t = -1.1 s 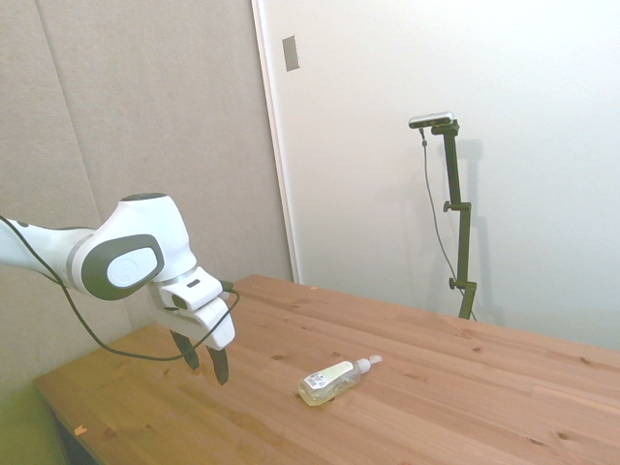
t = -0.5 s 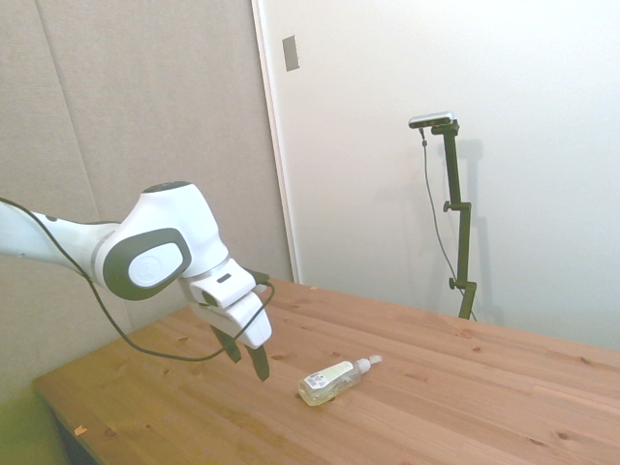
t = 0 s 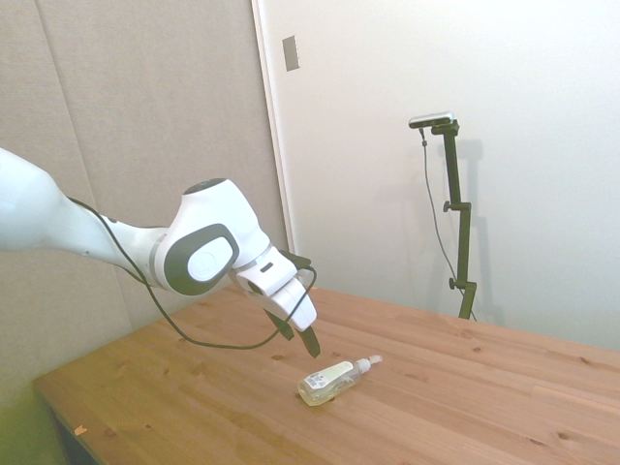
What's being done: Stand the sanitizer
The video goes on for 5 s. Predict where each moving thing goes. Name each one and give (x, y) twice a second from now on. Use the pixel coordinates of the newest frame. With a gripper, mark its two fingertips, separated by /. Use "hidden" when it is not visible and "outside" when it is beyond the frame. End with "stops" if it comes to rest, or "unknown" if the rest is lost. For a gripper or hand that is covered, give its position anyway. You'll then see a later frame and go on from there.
clear sanitizer pump bottle: (334, 381) (334, 381) (334, 381) (334, 381) (335, 381) (339, 384) (344, 363) (349, 343) (352, 328) (351, 336) (350, 340)
gripper: (318, 352)/(296, 335) (371, 356)/(349, 339) (384, 376)/(363, 357) (383, 378)/(362, 359) (381, 376)/(366, 362) (382, 375)/(376, 369) (377, 341)/(375, 339) (365, 293)/(363, 291) (357, 296)/(356, 294) (355, 306)/(354, 304) (354, 316)/(351, 311)

